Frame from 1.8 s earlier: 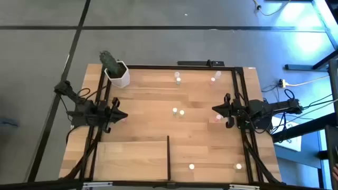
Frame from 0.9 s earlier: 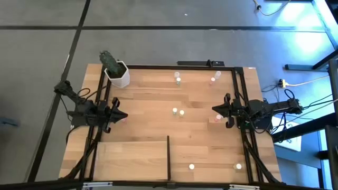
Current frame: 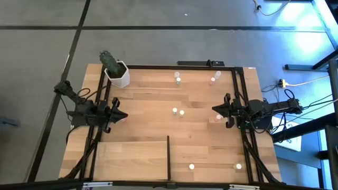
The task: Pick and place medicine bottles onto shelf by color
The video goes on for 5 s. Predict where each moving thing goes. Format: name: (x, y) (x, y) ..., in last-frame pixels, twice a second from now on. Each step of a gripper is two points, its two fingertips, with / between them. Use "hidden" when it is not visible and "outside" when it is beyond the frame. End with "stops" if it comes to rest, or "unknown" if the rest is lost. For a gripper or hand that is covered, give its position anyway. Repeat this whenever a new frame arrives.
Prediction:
robot's left gripper: (128, 116)/(127, 116) (128, 116)/(127, 116) (128, 116)/(127, 116) (128, 116)/(127, 116) (128, 114)/(128, 115) (126, 112)/(126, 112) (128, 110)/(128, 110) stops
robot's right gripper: (212, 107)/(212, 107) (222, 107)/(222, 107) (224, 83)/(224, 83) (207, 98)/(207, 98) (202, 106)/(202, 102) (195, 106)/(196, 98) (192, 111)/(191, 103) (191, 112)/(190, 104) (191, 112)/(190, 104) (189, 112)/(187, 104) (187, 111)/(186, 102)

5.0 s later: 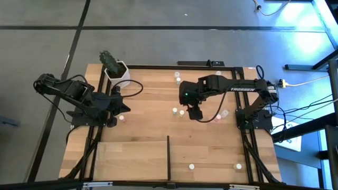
yellow medicine bottle with white cap: (182, 113) (182, 113) (182, 113) (182, 113) hidden hidden hidden hidden (170, 100) hidden hidden
robot's right gripper: (187, 111)/(186, 102) (184, 117)/(183, 106) (183, 118)/(183, 107) (181, 118)/(181, 108) (181, 117)/(181, 109) (181, 114)/(181, 110) (181, 113)/(182, 110) (176, 106)/(177, 103) (169, 101)/(170, 97) (162, 106)/(162, 101) (161, 105)/(161, 101)

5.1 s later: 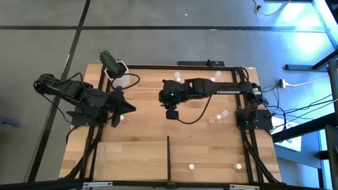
robot's left gripper: (136, 109)/(136, 110) (137, 102)/(138, 107) (144, 106)/(145, 111) (147, 102)/(149, 107) (145, 101)/(147, 106) (141, 100)/(143, 105) stops
robot's right gripper: (161, 105)/(161, 101) (161, 105)/(161, 101) (161, 105)/(161, 101) (160, 105)/(160, 100) (159, 104)/(159, 100) (159, 109)/(159, 105) (158, 110)/(158, 107) (158, 110)/(158, 106) (158, 111)/(158, 105) (159, 108)/(159, 101) (161, 105)/(162, 98)

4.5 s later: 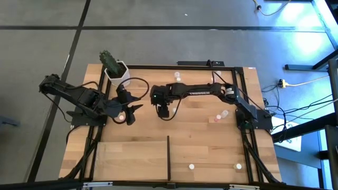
robot's left gripper: (141, 100)/(143, 105) (141, 100)/(143, 105) (143, 103)/(144, 107) (149, 104)/(150, 109) (154, 105)/(155, 110) (154, 105)/(155, 109) (154, 105)/(155, 110) (155, 104)/(157, 111) (157, 102)/(158, 111) stops
robot's right gripper: (159, 108)/(159, 102) (161, 106)/(161, 99) (167, 93)/(168, 85) (176, 101)/(177, 92) (178, 106)/(179, 98) stops

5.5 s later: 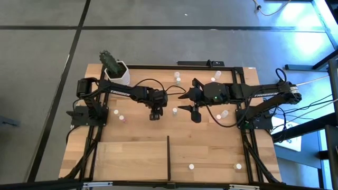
yellow medicine bottle with white cap: hidden hidden hidden hidden (132, 130) (125, 138) (118, 146) (113, 156) (111, 160) (110, 163) (108, 167)
robot's left gripper: (159, 105)/(160, 111) (159, 107)/(159, 110) (155, 107)/(155, 110) (141, 113)/(142, 116) (133, 127)/(133, 131) (124, 139)/(124, 143) (118, 146)/(119, 150) (112, 156)/(112, 160) (112, 163)/(112, 167) (109, 164)/(108, 168) (109, 165)/(108, 169)
robot's right gripper: (178, 107)/(179, 98) (178, 107)/(179, 98) (178, 107)/(178, 98) (178, 107)/(178, 98) (178, 110)/(178, 101) (183, 123)/(180, 114) (185, 126)/(181, 118) stops

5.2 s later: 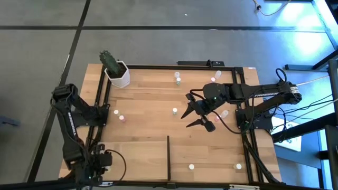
robot's left gripper: (107, 166)/(107, 170) (104, 166)/(104, 170) (105, 166)/(105, 170) (105, 167)/(105, 171) (105, 166)/(105, 173) (105, 164)/(105, 175) (104, 165)/(104, 175) (102, 163)/(102, 173) (115, 143)/(116, 153) (127, 124)/(130, 132) (130, 118)/(133, 126)

